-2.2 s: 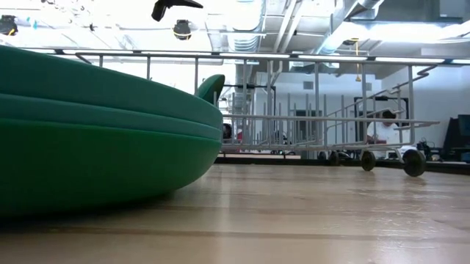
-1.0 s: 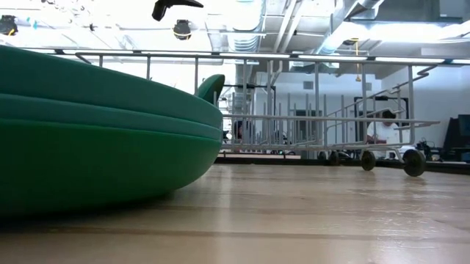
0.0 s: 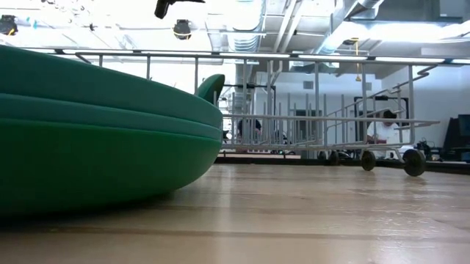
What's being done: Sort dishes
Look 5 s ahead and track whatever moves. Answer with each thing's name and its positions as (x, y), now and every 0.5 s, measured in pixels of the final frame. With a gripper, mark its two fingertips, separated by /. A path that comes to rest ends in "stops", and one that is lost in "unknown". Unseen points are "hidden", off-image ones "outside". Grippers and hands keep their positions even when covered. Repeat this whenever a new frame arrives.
green plate: hidden hidden hidden (310, 0) (327, 0) hidden hidden hidden hidden hidden hidden
robot's left gripper: (209, 1)/outside outside outside outside outside outside outside outside outside outside outside

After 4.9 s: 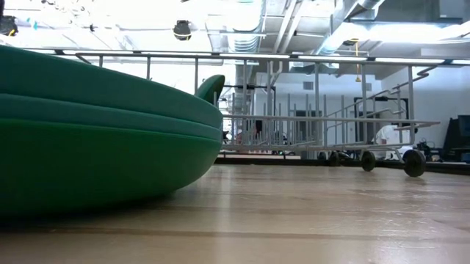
green plate: hidden hidden (292, 0) (289, 0) (287, 0) (285, 0) (283, 0) (277, 0) (266, 0) (261, 0) hidden

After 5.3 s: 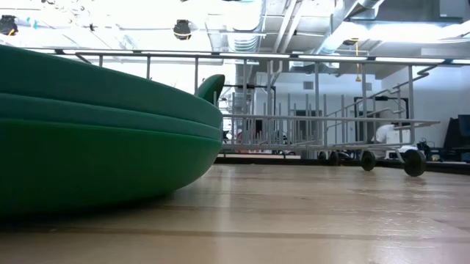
green plate: hidden hidden hidden hidden hidden (270, 18) (264, 50) (278, 54) (278, 44) (288, 23) (281, 42)
robot's left gripper: outside outside outside outside outside (144, 9)/(155, 5) (130, 42)/(140, 41) (128, 75)/(139, 73) (135, 85)/(146, 83) (141, 84)/(152, 81) (145, 83)/(156, 80)
robot's right gripper: outside outside outside outside outside outside (270, 11)/(270, 12) (282, 18)/(282, 20) (300, 1)/(300, 2) outside (294, 13)/(294, 14)

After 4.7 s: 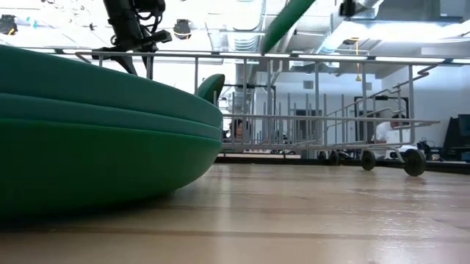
green plate: (292, 15) (274, 51) (262, 54) (256, 73) (256, 79) (254, 82) (251, 87) (249, 95) (249, 103) stops
robot's right gripper: outside (286, 18)/(286, 20) (274, 14)/(274, 15) (262, 38)/(262, 39) (261, 44)/(261, 45) (256, 44)/(256, 45) (254, 52)/(255, 53) (250, 62)/(251, 64) (246, 72)/(248, 75) (247, 69)/(252, 78) (250, 58)/(259, 73)

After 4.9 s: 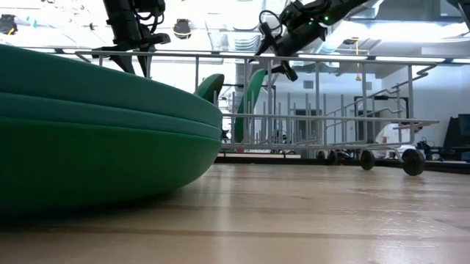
green plate: (249, 106) (251, 106) (251, 106) (251, 106) (251, 106) (251, 106) (253, 100) (255, 90) (257, 81) (255, 74) (241, 54)
robot's right gripper: (248, 61)/(256, 75) (256, 49)/(265, 63) (265, 55)/(274, 68) (265, 65)/(266, 66) (265, 59)/(267, 61) (266, 64)/(276, 77) (266, 71)/(267, 73) (261, 63)/(262, 64) (265, 43)/(265, 43) (255, 35)/(255, 35) (253, 2)/(253, 2)

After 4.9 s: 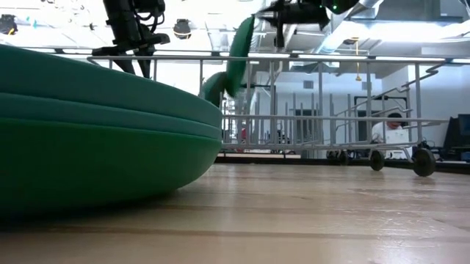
green plate: (239, 56) (250, 48) (252, 71) (242, 68) (245, 75) (245, 77) (243, 73) (242, 69) (244, 75) (247, 81) (245, 76)
robot's right gripper: (252, 12)/(252, 12) (263, 10)/(263, 10) (261, 32)/(261, 32) (258, 26)/(258, 26) (257, 36)/(257, 36) (256, 45)/(256, 45) (254, 44)/(254, 44) (255, 26)/(255, 26) (262, 40)/(262, 40) (257, 40)/(257, 40) (260, 37)/(260, 37)

